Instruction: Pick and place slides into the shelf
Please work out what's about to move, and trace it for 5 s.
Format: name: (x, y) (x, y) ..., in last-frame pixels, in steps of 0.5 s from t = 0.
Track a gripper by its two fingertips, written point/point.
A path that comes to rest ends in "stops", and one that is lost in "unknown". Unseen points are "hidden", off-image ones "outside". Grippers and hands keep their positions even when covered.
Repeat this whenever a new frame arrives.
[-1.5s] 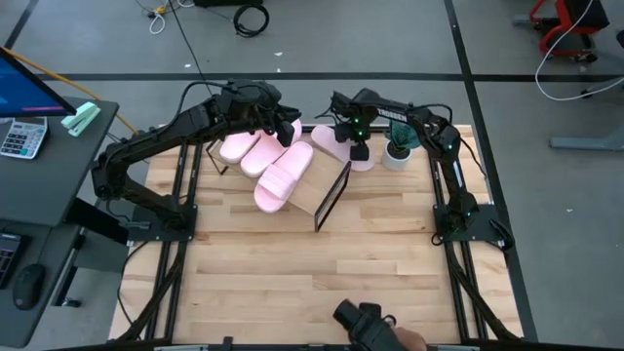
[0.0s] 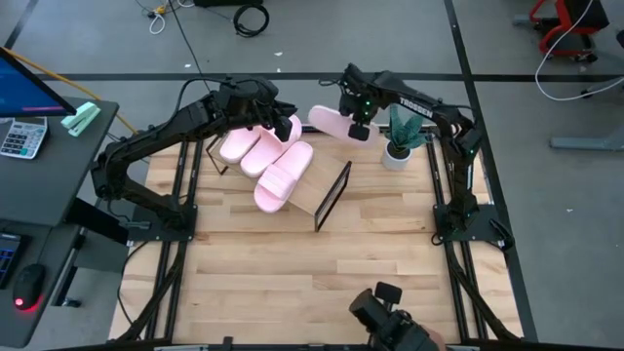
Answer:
pink slide sandal: (344, 126) (346, 115) (347, 105) (351, 102) (372, 142) (397, 220) (370, 248) stops
robot's left gripper: (294, 107)/(296, 109) (294, 107)/(296, 110) (293, 107)/(296, 109) (288, 100)/(291, 103) (294, 119)/(294, 123) (292, 118)/(292, 123) (293, 116)/(293, 122) (294, 118)/(294, 124) (300, 152)/(298, 161) (303, 174)/(302, 183) (307, 199)/(307, 208)
robot's right gripper: (357, 122)/(357, 122) (360, 109)/(360, 109) (366, 95)/(366, 95) (374, 96)/(374, 96) (385, 121)/(385, 121) (376, 140)/(376, 140) (379, 153)/(379, 153) (385, 167)/(385, 167) (390, 178)/(390, 178) (397, 224)/(397, 224) (408, 240)/(408, 240)

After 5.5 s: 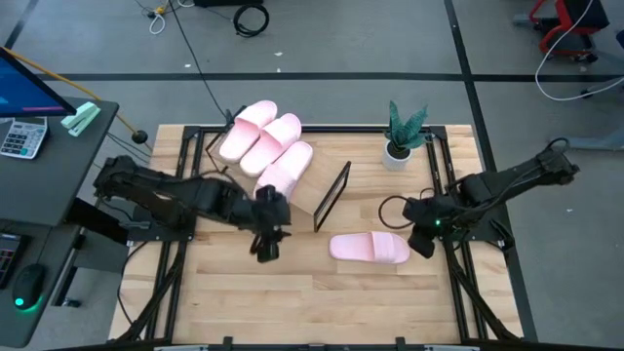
robot's left gripper: (290, 223)/(291, 233) (284, 240)/(285, 251) (284, 238)/(286, 248) (289, 229)/(291, 238) (289, 229)/(291, 238) (289, 229)/(291, 237) (291, 231)/(294, 239) (295, 235)/(298, 244) stops

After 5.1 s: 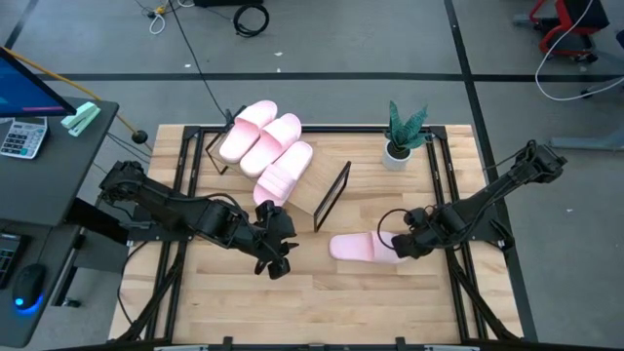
pink slide sandal: (370, 248) (370, 248) (370, 248) (365, 246) (361, 244) (370, 244) (358, 221) (328, 174) (328, 166) (332, 184) (334, 192)
robot's left gripper: (295, 235)/(298, 244) (296, 235)/(298, 244) (296, 235)/(298, 244) (296, 236)/(298, 245) (296, 237)/(298, 246) (296, 237)/(298, 245) (297, 229)/(299, 238) (291, 232)/(293, 240) (285, 224)/(288, 231) (280, 208)/(284, 211) (243, 213)/(245, 217)
robot's right gripper: (408, 249)/(418, 246) (402, 252)/(416, 251) (398, 251)/(412, 251) (392, 248)/(398, 248) (390, 243)/(391, 243) (412, 238)/(413, 238) (406, 217)/(407, 217) (375, 186)/(376, 186) (377, 175)/(378, 175) (384, 185)/(385, 185) (388, 190)/(389, 189)

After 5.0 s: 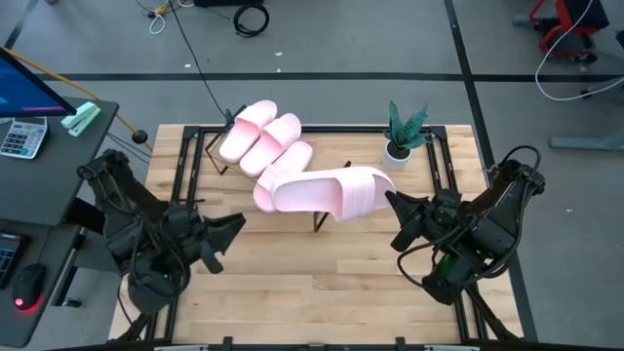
pink slide sandal: (334, 192) (334, 180) (331, 163) (332, 159) (338, 137) (346, 114) (335, 106) (318, 84) (306, 89) (296, 98) (296, 93)
robot's left gripper: (243, 213)/(245, 217) (243, 209)/(248, 214) (270, 201)/(274, 205) (287, 173)/(290, 179) (263, 140)/(269, 151) (264, 119)/(272, 128) (266, 112)/(273, 120) (255, 109)/(262, 118) (250, 96)/(253, 105) (250, 92)/(252, 98) (251, 92)/(253, 97)
robot's right gripper: (388, 190)/(389, 189) (388, 182)/(389, 182) (384, 170)/(385, 170) (384, 168)/(384, 168) (389, 152)/(390, 152) (397, 135)/(398, 135) (395, 127)/(395, 127) (379, 96)/(380, 96) (370, 96)/(370, 96) (358, 101)/(359, 101) (359, 93)/(360, 93)

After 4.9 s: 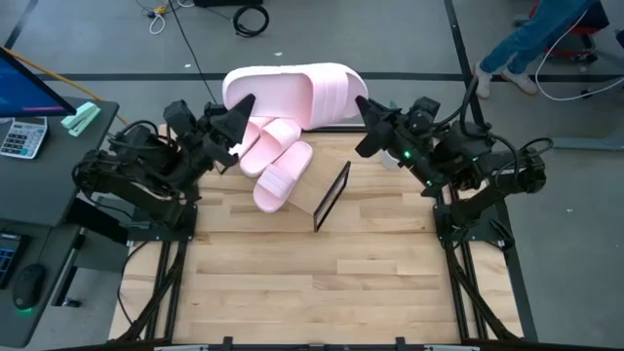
pink slide sandal: (296, 95) (295, 88) (292, 83) (282, 86) (272, 96) (260, 134) (260, 165) (276, 178) (290, 172) (297, 165) (303, 169)
robot's left gripper: (251, 93)/(253, 98) (250, 88)/(253, 94) (249, 82)/(251, 85) (243, 79)/(245, 83) (229, 86)/(230, 90) (219, 109)/(220, 115) (241, 145)/(241, 151) (272, 157)/(270, 163) (290, 146)/(287, 151) (299, 139)/(296, 142) (306, 141)/(304, 144)
robot's right gripper: (359, 96)/(360, 96) (358, 91)/(358, 91) (353, 98)/(354, 97) (339, 113)/(348, 106) (329, 150)/(338, 138) (335, 167)/(342, 154) (333, 178)/(338, 162) (333, 177)/(338, 162) (334, 178)/(339, 164) (342, 178)/(350, 165) (346, 174)/(355, 161)

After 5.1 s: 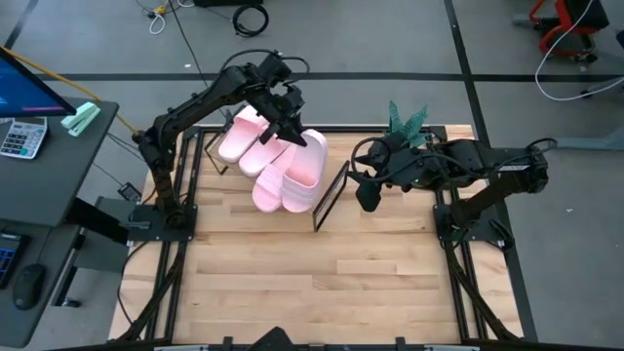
robot's left gripper: (307, 142)/(305, 145) (311, 146)/(309, 148) (306, 148)/(304, 150) (307, 150)/(306, 153) (315, 151)/(314, 155) (315, 147)/(314, 153) (319, 146)/(317, 157) (317, 144)/(317, 155) (329, 145)/(327, 152) (333, 157)/(332, 161) (344, 184)/(343, 185)
robot's right gripper: (346, 174)/(355, 161) (348, 176)/(356, 163) (349, 176)/(357, 163) (349, 176)/(357, 163) (350, 176)/(358, 164) (351, 176)/(358, 164) (353, 177)/(361, 165) (353, 177)/(361, 165) (365, 176)/(372, 164) (380, 168)/(386, 158) (388, 184)/(393, 174)

